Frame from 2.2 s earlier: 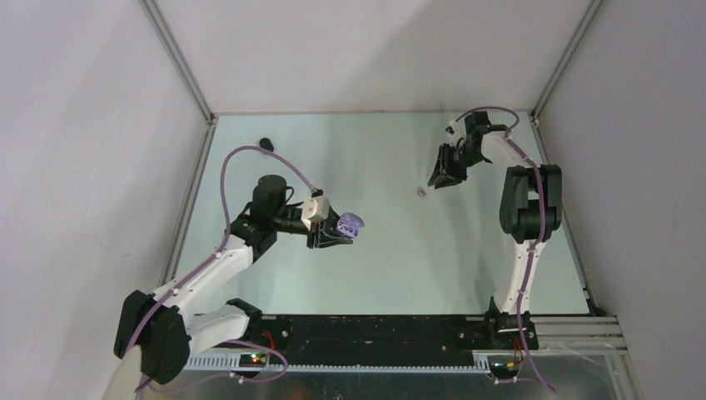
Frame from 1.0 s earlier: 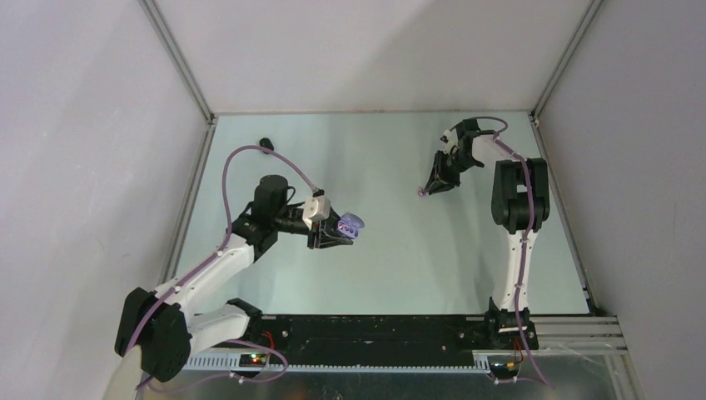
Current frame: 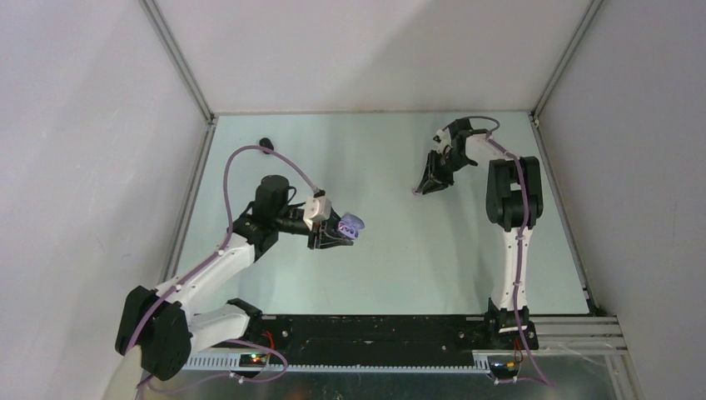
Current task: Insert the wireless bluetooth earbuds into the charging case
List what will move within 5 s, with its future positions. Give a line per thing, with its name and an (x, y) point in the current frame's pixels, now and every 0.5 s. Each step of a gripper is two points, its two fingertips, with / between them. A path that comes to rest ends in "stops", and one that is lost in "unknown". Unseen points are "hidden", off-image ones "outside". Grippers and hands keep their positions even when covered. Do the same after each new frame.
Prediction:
purple earbud: (416, 191) (409, 191) (407, 187) (404, 185) (402, 186) (402, 187) (410, 195) (424, 207) (432, 216) (436, 225) (436, 225)
robot's right gripper: (419, 191)/(423, 192) (411, 190)/(413, 192) (413, 189)/(414, 190) (417, 181)/(419, 182) (391, 165)/(396, 163) (395, 179)/(399, 178) (403, 190)/(406, 189) (419, 204)/(422, 203) (434, 212)/(438, 212) (436, 219)/(440, 218) (445, 215)/(448, 212)

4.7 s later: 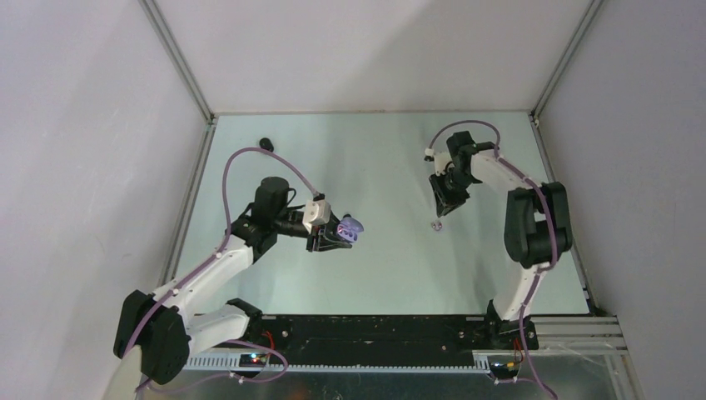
robot's right gripper: (438, 215)/(442, 214) (446, 211)/(449, 208) (439, 225)/(441, 223) (440, 226)/(442, 223) (423, 242)/(428, 239) (422, 240)/(428, 237) (426, 237)/(432, 233) (428, 235)/(434, 231) (432, 228)/(438, 224) (435, 223)/(439, 219) (439, 217)/(440, 216)

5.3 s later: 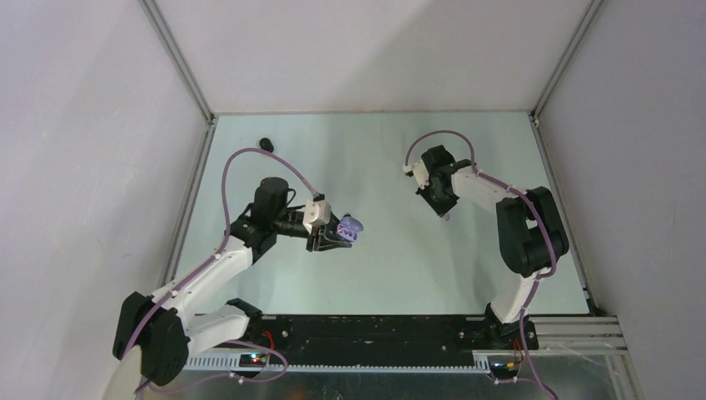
purple earbud: (446, 217) (445, 197) (405, 193) (377, 213) (363, 233) (359, 231) stops
robot's right gripper: (441, 214)/(441, 213) (440, 194)/(441, 194) (409, 174)/(410, 174) (366, 210)/(366, 210) (360, 231)/(360, 230) (358, 228)/(358, 227) (357, 228)/(357, 228) (358, 225)/(358, 224) (357, 227)/(360, 222) (364, 219)/(366, 216) (362, 231)/(363, 230)

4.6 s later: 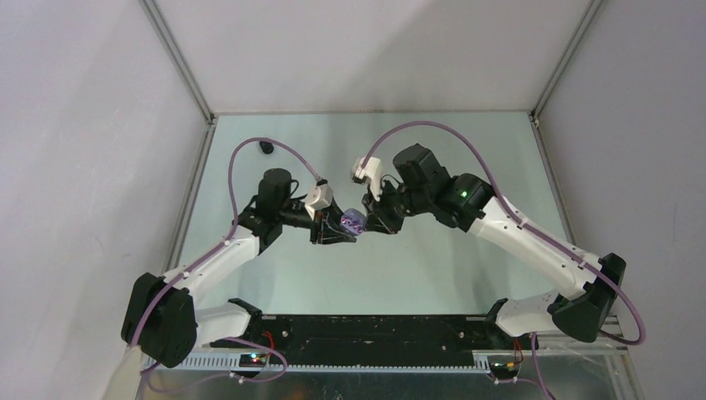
purple charging case: (352, 222) (352, 222) (353, 222) (352, 222) (353, 222) (353, 223) (350, 225) (355, 212) (373, 187) (385, 170) (391, 165)
robot's left gripper: (358, 230)/(357, 239) (358, 230)/(357, 239) (358, 230)/(357, 239) (358, 231)/(357, 239) (358, 231)/(357, 239) (358, 231)/(357, 240) (358, 231)/(357, 239) (359, 219)/(360, 225) (370, 197)/(373, 201) (390, 181)/(395, 181) (394, 173)/(398, 171)
robot's right gripper: (363, 227)/(364, 225) (363, 231)/(363, 229) (365, 227)/(365, 226) (360, 226)/(361, 225) (369, 211)/(369, 210) (360, 213)/(361, 212) (375, 214)/(378, 207) (409, 187)/(421, 178) (434, 173)/(457, 164) (453, 167)/(478, 161) (456, 168)/(481, 162)

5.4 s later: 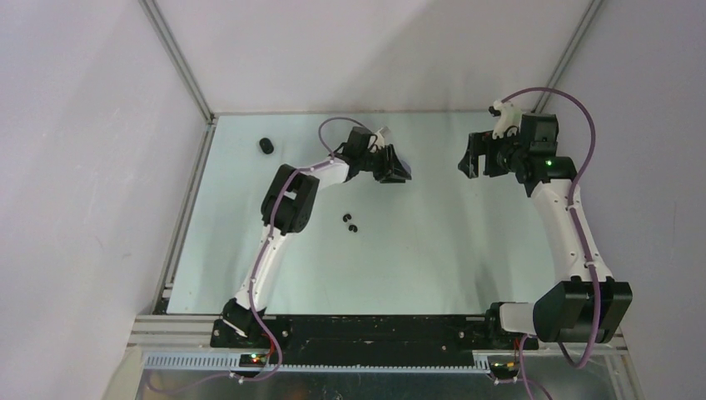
black charging case: (266, 145) (266, 145) (266, 145) (266, 145) hidden hidden (266, 145) (266, 145) (267, 146) (272, 147) (284, 150)
robot's left gripper: (405, 180)/(410, 177) (401, 184)/(413, 176) (367, 174)/(384, 177) (259, 161)/(285, 166) (257, 167)/(283, 166) (256, 150)/(279, 147) (254, 149)/(271, 146) (252, 148)/(277, 142) (261, 139)/(280, 123) (267, 143)/(284, 127) (277, 152)/(296, 136)
robot's right gripper: (459, 166)/(485, 160) (463, 164)/(489, 159) (462, 166)/(490, 161) (424, 178)/(451, 163) (423, 177)/(451, 161) (412, 182)/(440, 163) (417, 178)/(445, 159) (418, 177)/(447, 157) stops

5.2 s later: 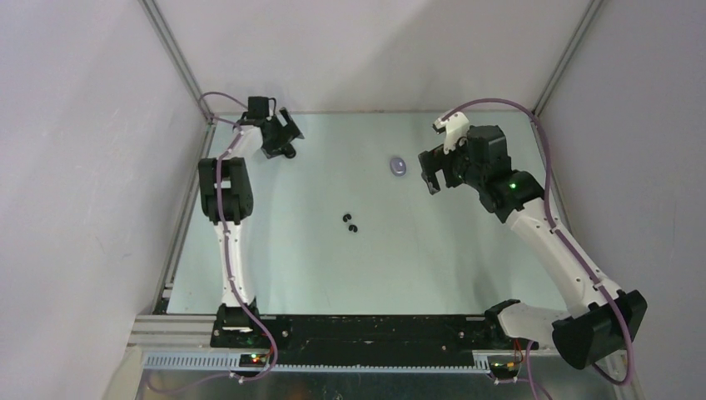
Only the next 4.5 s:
black charging case: (288, 150) (294, 149) (299, 146) (311, 167) (323, 188) (331, 202) stops
robot's left gripper: (283, 152)/(303, 137) (291, 153)/(302, 145) (297, 147)/(300, 145) (316, 176)/(320, 175) (325, 199)/(329, 198) (323, 202)/(331, 199) (307, 197)/(316, 189) (307, 195)/(318, 184) stops
robot's right gripper: (423, 174)/(452, 157) (424, 173)/(454, 156) (424, 174)/(453, 157) (424, 174)/(452, 157) (398, 196)/(418, 178) (352, 207)/(360, 181) (339, 203)/(341, 177) (334, 216)/(336, 192) stops

